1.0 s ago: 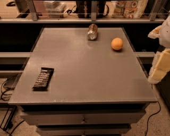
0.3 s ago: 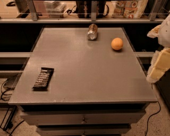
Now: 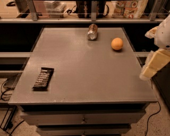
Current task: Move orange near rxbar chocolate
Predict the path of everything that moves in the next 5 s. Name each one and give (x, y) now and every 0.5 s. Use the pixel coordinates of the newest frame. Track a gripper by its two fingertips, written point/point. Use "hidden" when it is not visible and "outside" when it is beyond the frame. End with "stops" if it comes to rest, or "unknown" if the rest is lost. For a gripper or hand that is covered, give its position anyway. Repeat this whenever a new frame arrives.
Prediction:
orange: (117, 44) (117, 44) (117, 44) (117, 44) (117, 44) (117, 44) (117, 44) (116, 44) (111, 44) (96, 46) (85, 48)
robot gripper: (143, 77)/(146, 35) (131, 72)/(140, 35) (122, 65)/(133, 33) (117, 59)/(129, 33) (114, 57)/(125, 33) (112, 54)/(122, 34) (113, 51)/(120, 37) (112, 49)/(118, 40) (108, 49)/(113, 39) (94, 52)/(98, 41) (84, 55)/(86, 43)

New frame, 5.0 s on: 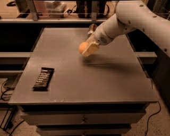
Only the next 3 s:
orange: (85, 48) (81, 51) (74, 57) (68, 63) (65, 65) (65, 66) (68, 65)
robot gripper: (84, 55)/(86, 43) (80, 58)/(82, 45) (74, 63)/(74, 50) (68, 70)/(67, 56) (66, 73)/(64, 58) (65, 75)/(64, 57) (67, 78)/(65, 53)

